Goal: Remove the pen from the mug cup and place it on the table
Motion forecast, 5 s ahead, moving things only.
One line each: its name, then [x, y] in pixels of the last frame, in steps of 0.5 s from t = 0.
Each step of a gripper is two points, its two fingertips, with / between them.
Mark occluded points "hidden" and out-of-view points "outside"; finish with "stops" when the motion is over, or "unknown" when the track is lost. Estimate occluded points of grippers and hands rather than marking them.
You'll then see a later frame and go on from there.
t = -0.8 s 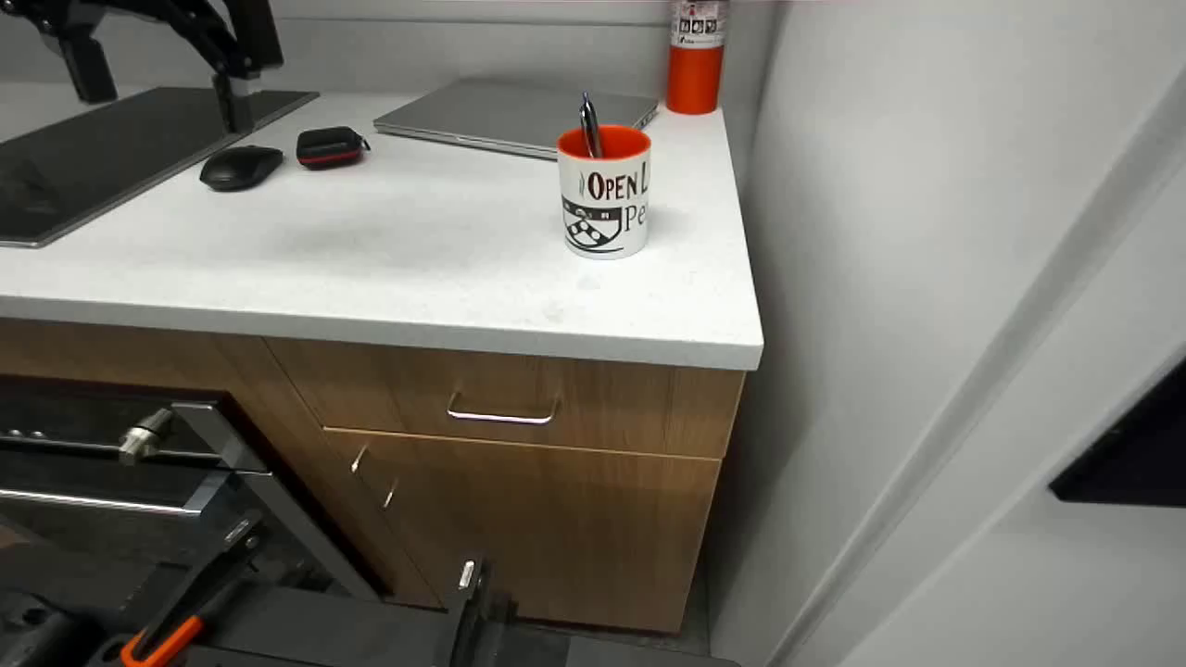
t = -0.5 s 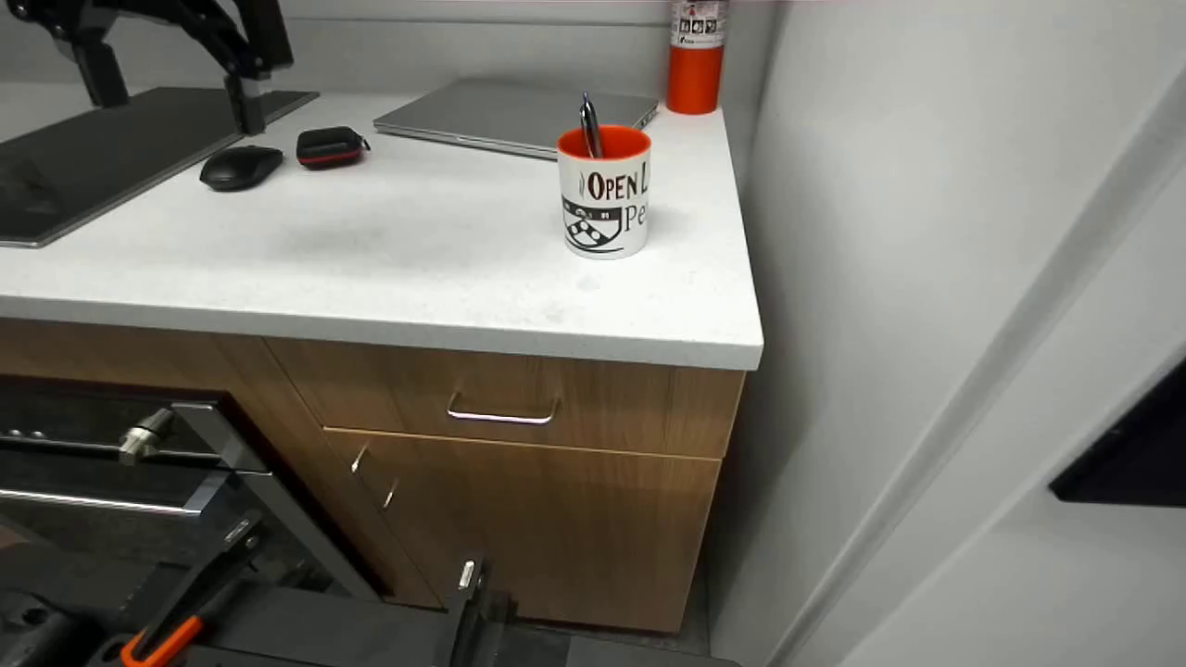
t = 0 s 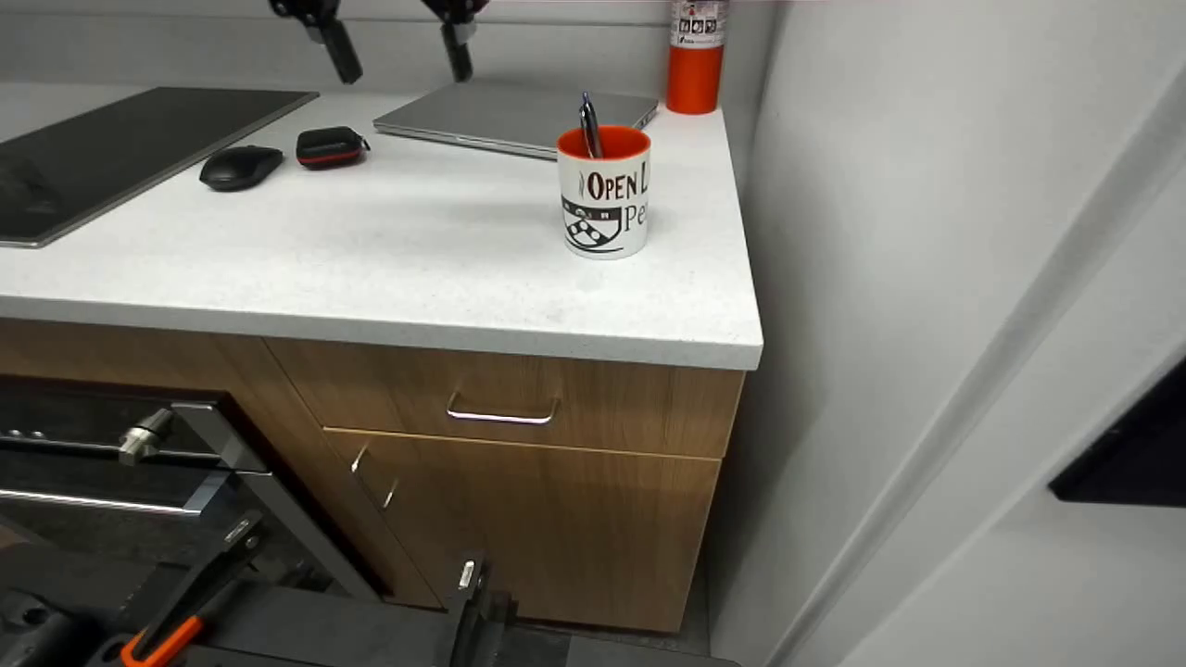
black pen: [599, 163] [599, 163] [599, 163] [599, 163] [599, 163] [599, 163] [591, 162] [582, 161] [607, 96] [541, 24] [512, 58]
black robot gripper: [352, 80]/[463, 78] [413, 81]/[519, 80] [474, 82]/[574, 82] [519, 86]/[614, 88] [529, 96]/[622, 102] [539, 105]/[629, 116] [559, 110]/[614, 118] [580, 115]/[598, 119] [609, 47]/[624, 50] outside outside

